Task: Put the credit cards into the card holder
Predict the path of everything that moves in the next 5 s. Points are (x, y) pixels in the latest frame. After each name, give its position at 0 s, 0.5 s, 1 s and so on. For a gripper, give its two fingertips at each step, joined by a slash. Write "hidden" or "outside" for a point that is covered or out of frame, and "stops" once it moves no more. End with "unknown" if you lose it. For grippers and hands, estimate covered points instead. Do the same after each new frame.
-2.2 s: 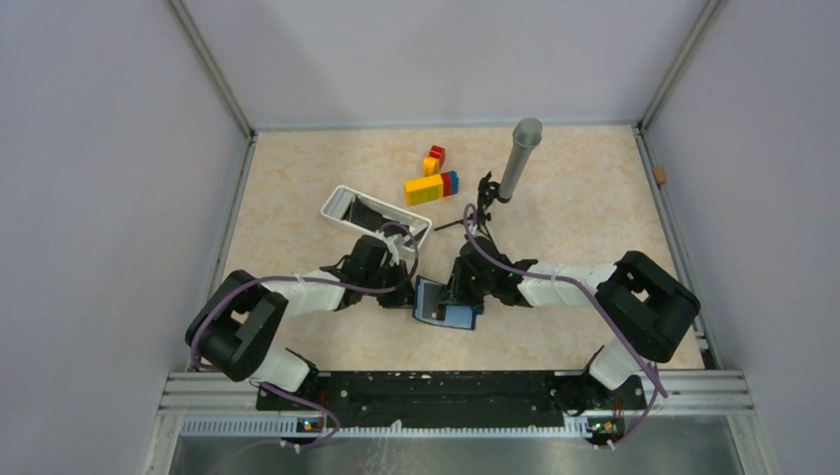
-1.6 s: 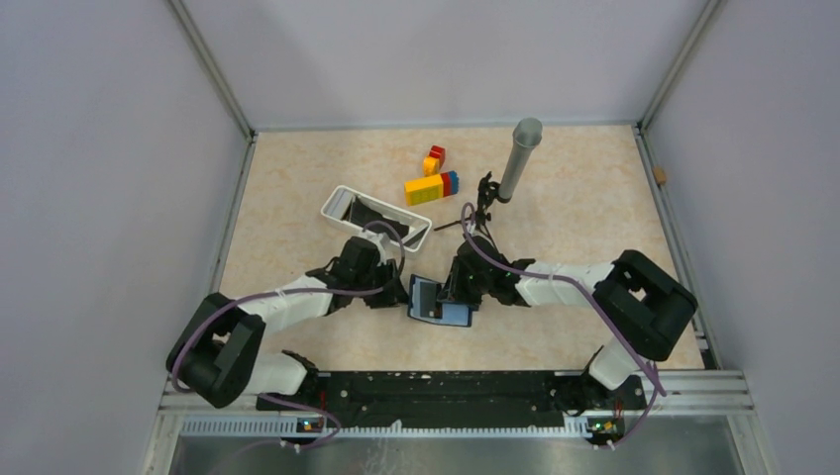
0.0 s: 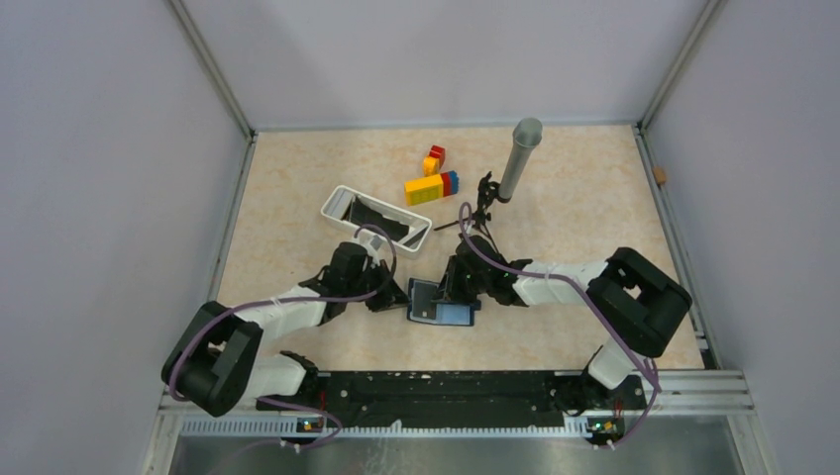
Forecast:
robot's left gripper: (412, 301)/(412, 301) (390, 297)/(411, 289) (370, 209)/(400, 209) (394, 227)/(417, 231) (402, 229)/(428, 236) (411, 237)/(438, 247) (413, 235)/(438, 249) (402, 232)/(427, 247) (394, 227)/(416, 239) (396, 229)/(415, 241) (389, 228)/(408, 241)
robot's right gripper: (431, 299)/(434, 300) (437, 289)/(450, 291) (445, 258)/(464, 259) (454, 260)/(473, 262) (453, 264)/(472, 266) (454, 268)/(472, 271) (453, 266)/(470, 270) (453, 269)/(469, 273) stops

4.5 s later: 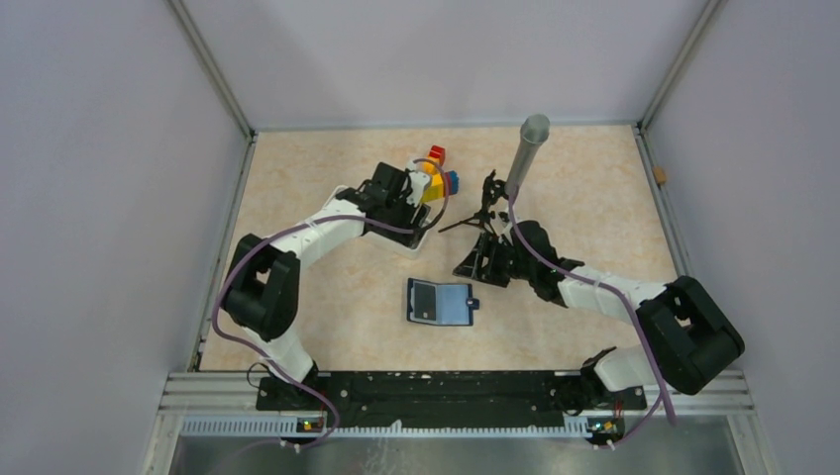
robot's left gripper: (395, 229)/(415, 240) (390, 228)/(409, 241) (392, 229)/(408, 240) (395, 228)/(410, 238) (395, 233)/(411, 245) (393, 231)/(408, 243) (395, 230)/(407, 239) (395, 227)/(407, 236) (397, 227)/(406, 234) (399, 227)/(405, 233) (401, 227)/(402, 228)

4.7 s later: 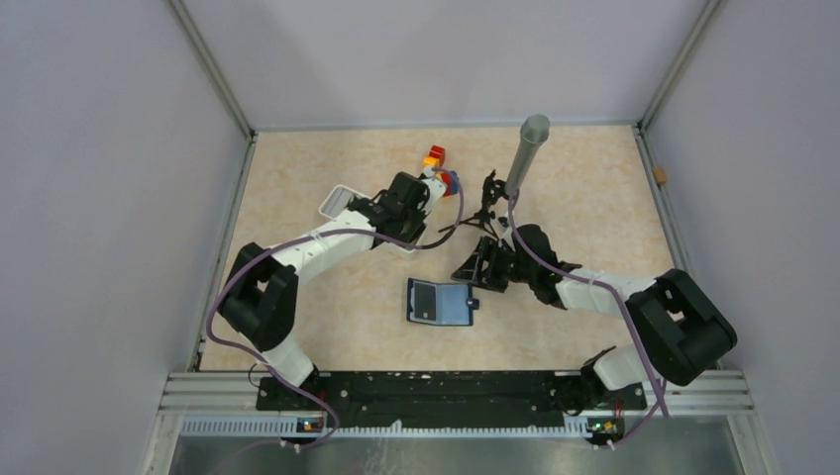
robot's left gripper: (399, 226)/(405, 231) (403, 231)/(403, 231) (402, 235)/(402, 235) (394, 225)/(394, 225) (387, 224)/(396, 226) (378, 227)/(395, 236) (378, 227)/(394, 239) (381, 229)/(392, 237) (383, 228)/(391, 235) (381, 219)/(388, 225) (378, 213)/(387, 221)
robot's right gripper: (453, 276)/(467, 281) (452, 276)/(467, 282) (452, 276)/(467, 282) (450, 263)/(463, 267) (449, 260)/(462, 263) (451, 265)/(464, 268) stops

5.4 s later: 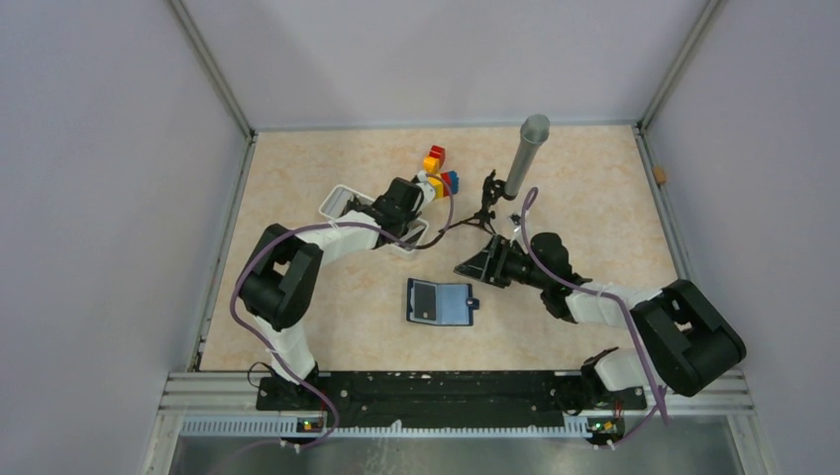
black credit card: (412, 237) (412, 237) (412, 237) (412, 237) hidden hidden hidden (448, 261) (453, 276) (455, 276) (448, 284)
robot's left gripper: (376, 214)/(388, 225) (373, 211)/(387, 226) (377, 213)/(387, 227) (379, 219)/(383, 225) (378, 220)/(378, 220) (378, 199)/(378, 199) (378, 192)/(378, 192) (423, 216)/(423, 216) (456, 268)/(456, 268) stops
robot's right gripper: (456, 268)/(467, 272) (455, 270)/(467, 274) (455, 270)/(467, 274) (455, 270)/(467, 274) (457, 270)/(468, 275) (459, 271)/(470, 276) (466, 267)/(478, 269) (463, 266)/(472, 261) (453, 283)/(454, 279) stops

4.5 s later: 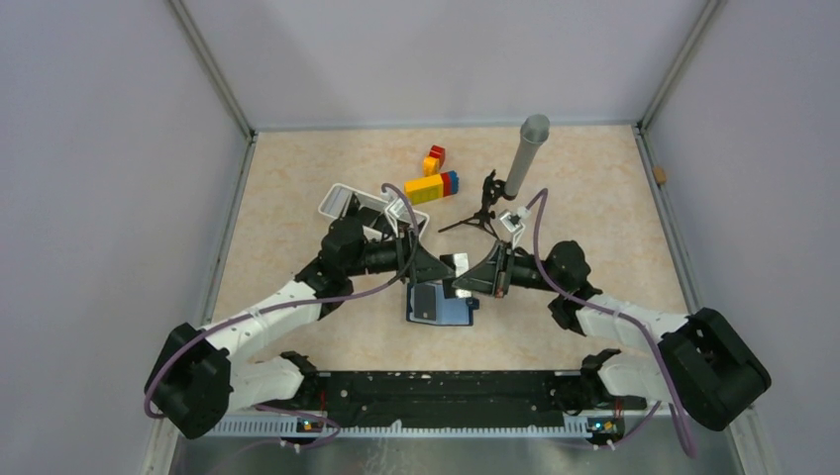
black credit card: (455, 276) (448, 284) (440, 293) (432, 302) (429, 304) (425, 305) (423, 307) (425, 307) stops
robot's left gripper: (450, 268)/(455, 271) (453, 268)/(453, 269) (447, 272)/(447, 272) (437, 298)/(437, 298) stops
robot's right gripper: (451, 282)/(451, 282) (450, 280)/(450, 280) (457, 284)/(467, 281) (472, 301)/(486, 303) (470, 300)/(478, 302) (475, 302)/(478, 302) stops

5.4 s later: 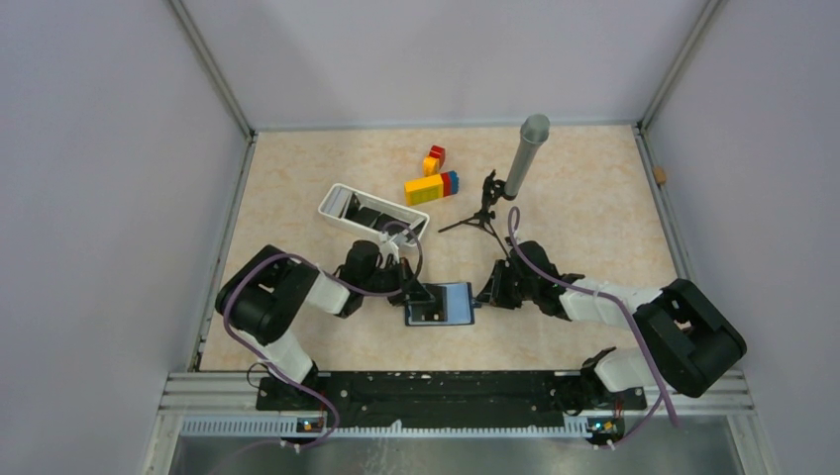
black credit card: (430, 304) (436, 303) (438, 303) (440, 303) (446, 302) stops
robot's left gripper: (435, 298)/(435, 298) (440, 299)/(441, 299) (424, 290)/(436, 289) (427, 303)/(440, 301) (440, 303)/(452, 300) (448, 296)/(464, 294) (394, 267)/(424, 260) (385, 300)/(409, 292) (402, 301)/(415, 295) (410, 303)/(416, 301) (415, 303)/(415, 303)
robot's right gripper: (477, 300)/(479, 301) (477, 300)/(479, 300) (479, 300)/(481, 301) (479, 300)/(481, 301) (479, 300)/(481, 300) (479, 300)/(481, 300) (475, 282)/(493, 284) (461, 290)/(471, 290) (460, 301)/(468, 302) (458, 302)/(466, 303) (454, 302)/(460, 303)

